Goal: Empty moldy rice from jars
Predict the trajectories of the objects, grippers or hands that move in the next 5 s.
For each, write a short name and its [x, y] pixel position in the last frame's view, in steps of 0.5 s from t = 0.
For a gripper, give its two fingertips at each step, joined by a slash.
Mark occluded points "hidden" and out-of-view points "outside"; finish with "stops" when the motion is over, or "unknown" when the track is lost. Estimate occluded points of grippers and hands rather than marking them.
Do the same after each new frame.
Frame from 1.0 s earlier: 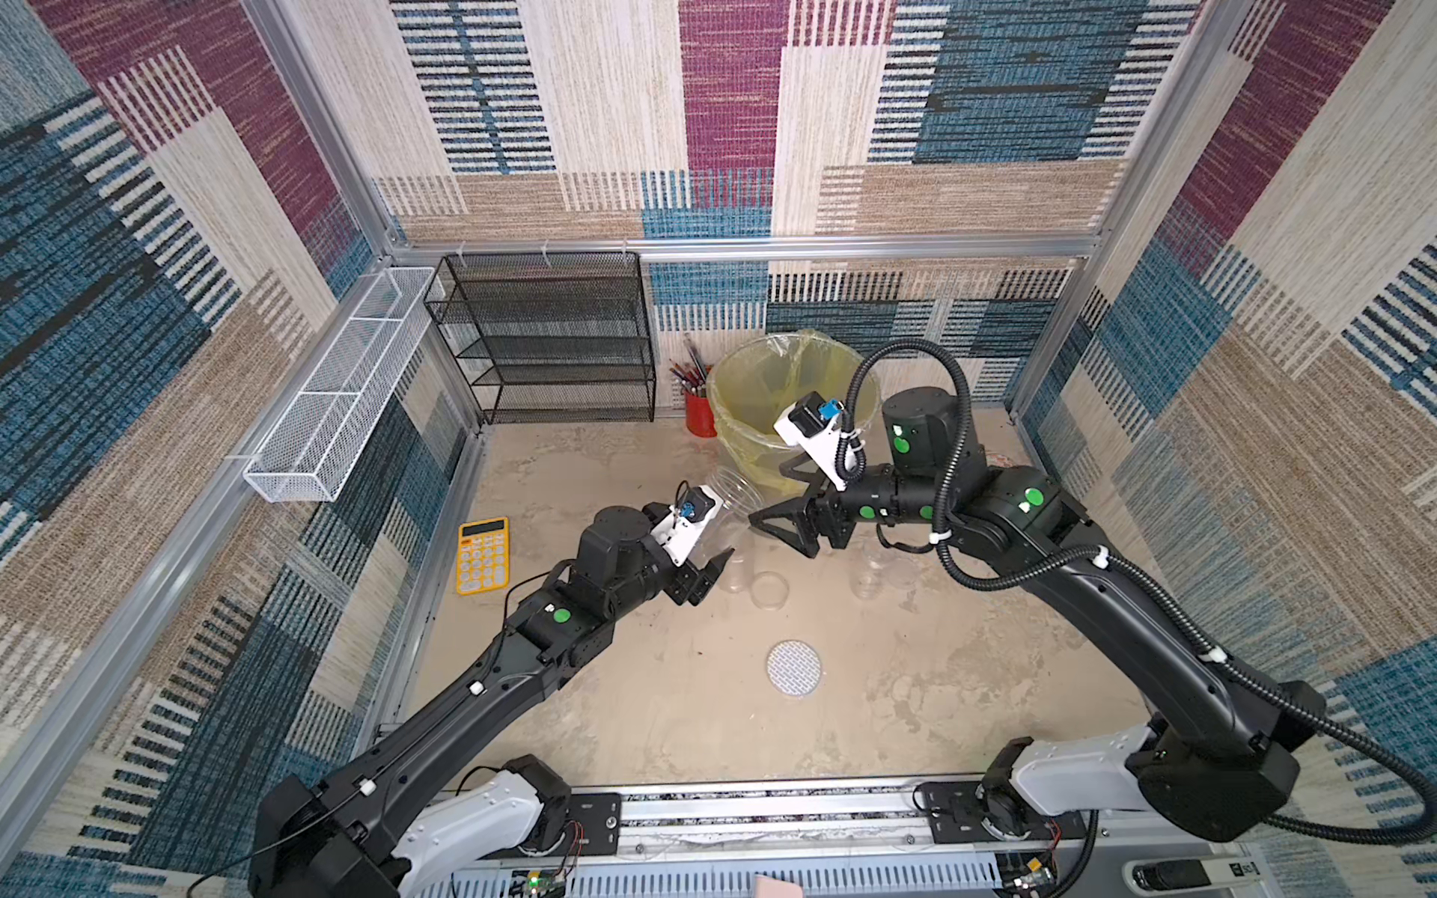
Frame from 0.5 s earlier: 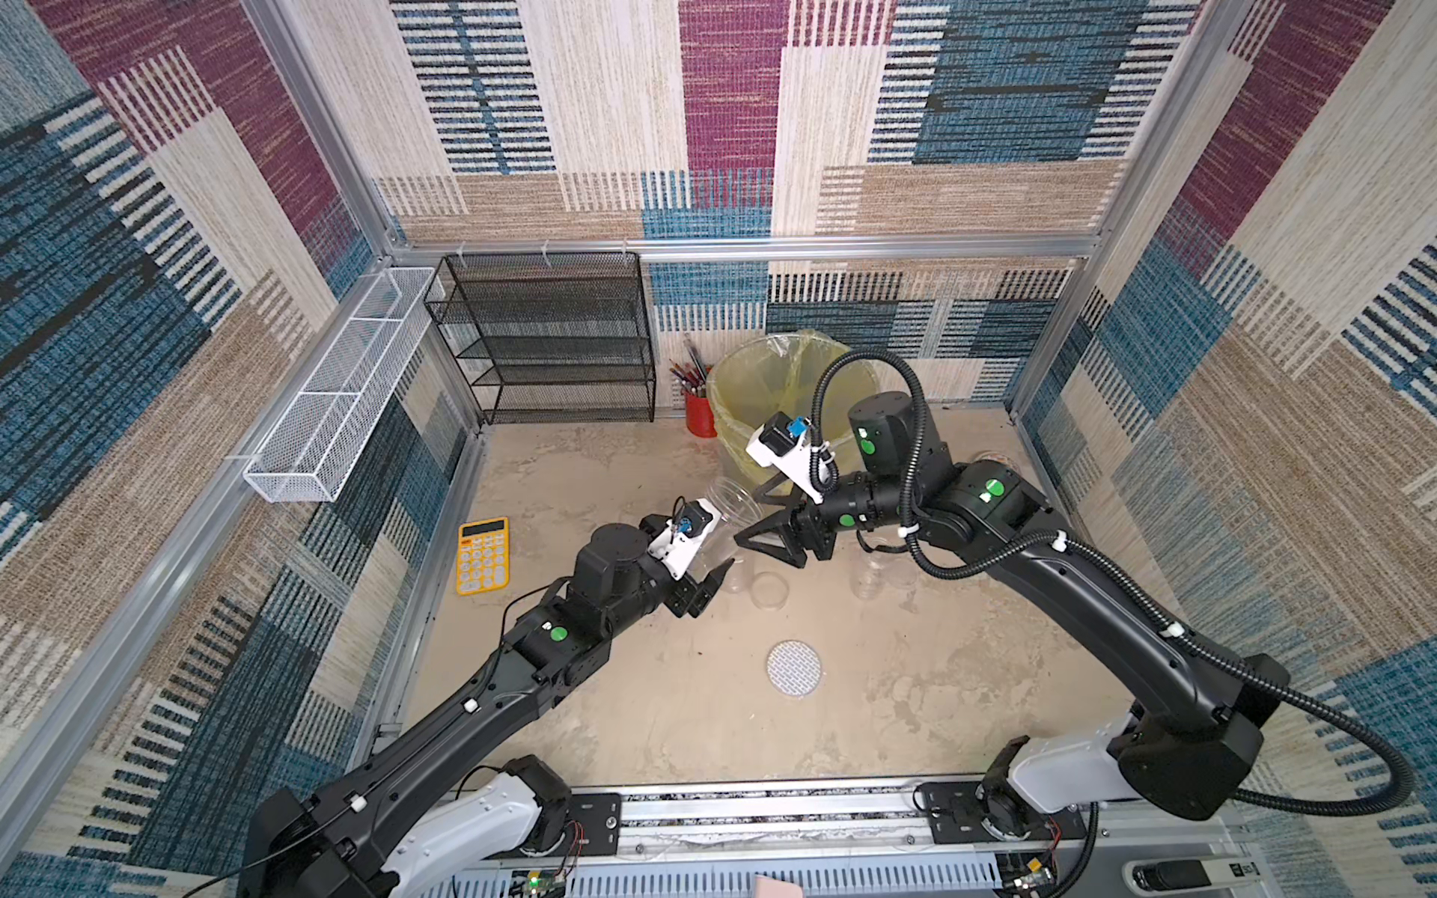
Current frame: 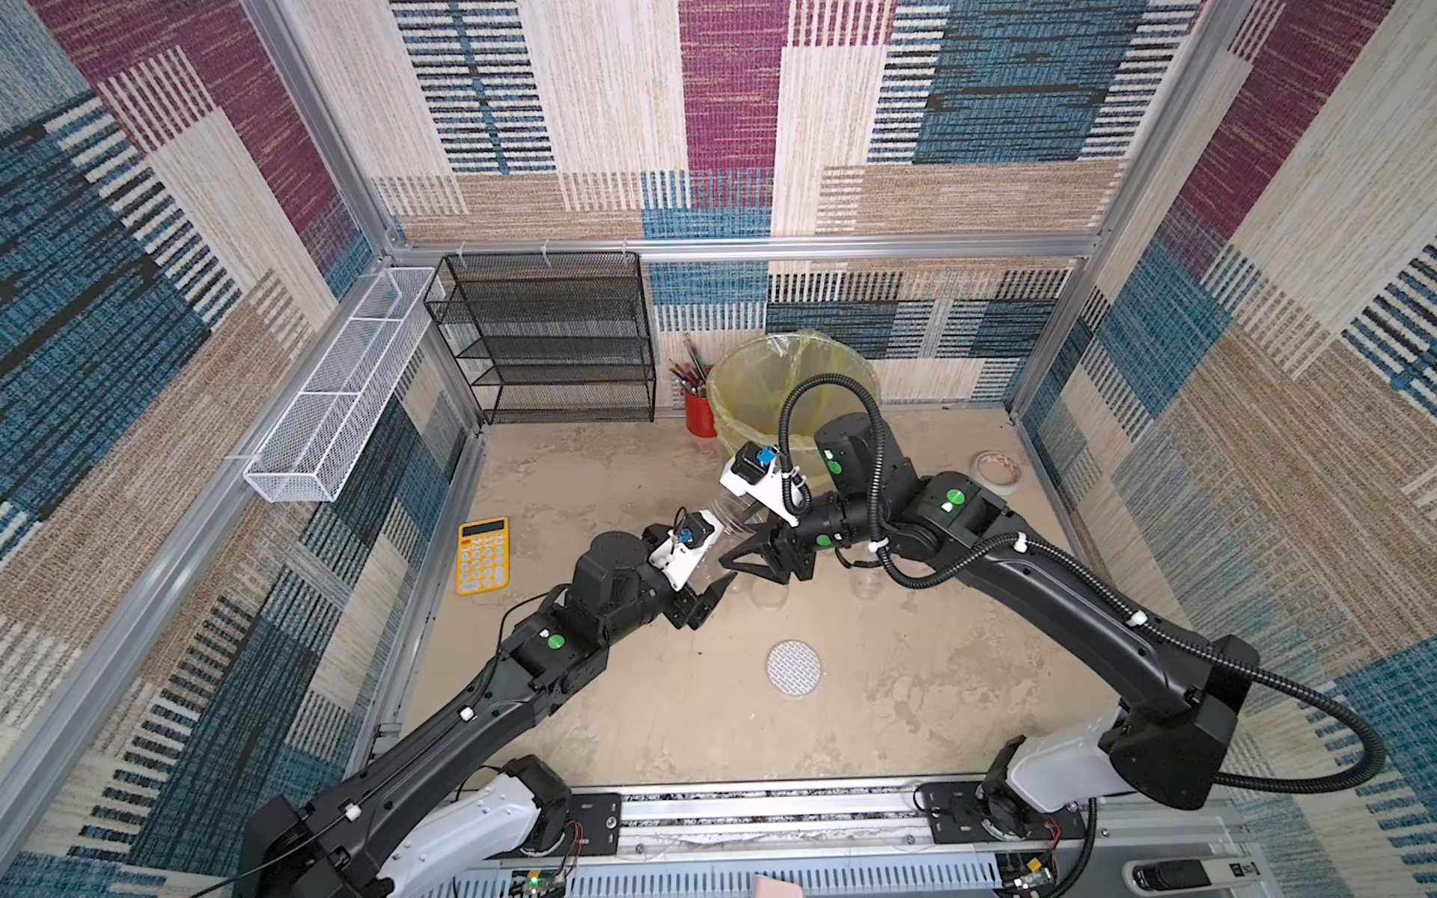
wide clear jar: [727, 519] [731, 526] [732, 531] [732, 532] [732, 519] [742, 488] [760, 533] [745, 632] [736, 647] stops
robot's left gripper: [691, 531]/[731, 572] [694, 539]/[732, 581] [699, 545]/[734, 590] [686, 534]/[731, 587] [674, 526]/[726, 574] [682, 528]/[732, 574] [634, 526]/[696, 555] [583, 552]/[651, 551] [567, 588]/[633, 578] stops
robot's right gripper: [721, 564]/[732, 530] [721, 567]/[727, 544] [715, 572]/[717, 563] [716, 577]/[717, 572] [717, 549]/[719, 545] [719, 507]/[721, 504] [747, 553]/[750, 550] [734, 646]/[737, 643] [711, 661]/[714, 658] stops

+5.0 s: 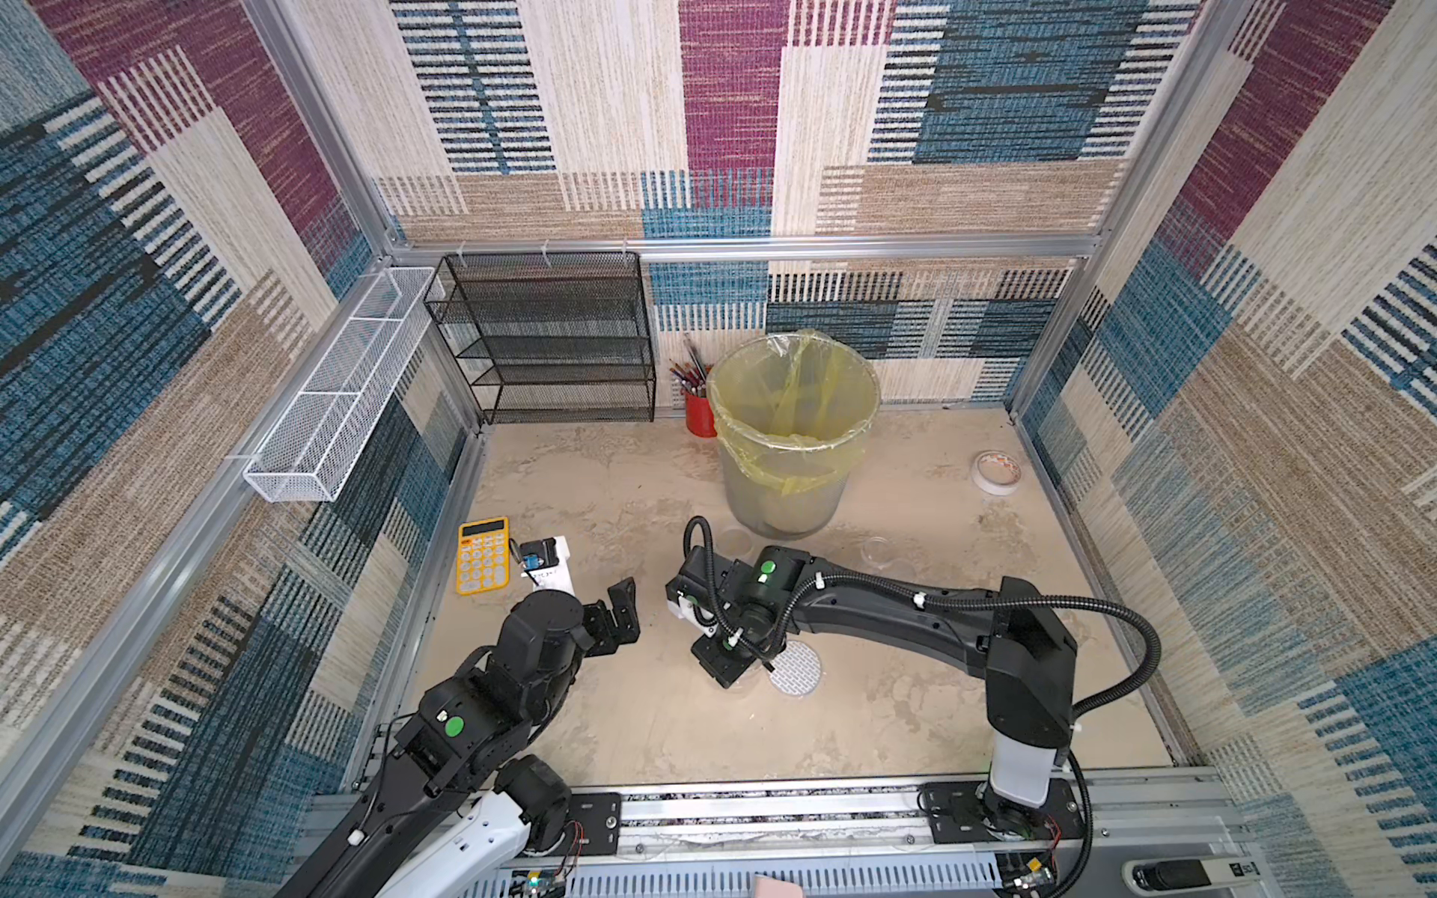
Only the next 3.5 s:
robot's left gripper: [567, 593]/[632, 582] [567, 593]/[632, 583] [567, 592]/[633, 582] [558, 565]/[628, 557] [524, 528]/[599, 516] [510, 554]/[573, 544] [533, 549]/[594, 545] [548, 557]/[606, 557]
robot's right gripper: [715, 671]/[718, 668] [713, 675]/[723, 665] [690, 681]/[735, 637] [694, 627]/[744, 584] [831, 479]/[897, 466] [965, 487]/[1032, 498] [941, 518]/[1002, 522] [929, 526]/[988, 528]

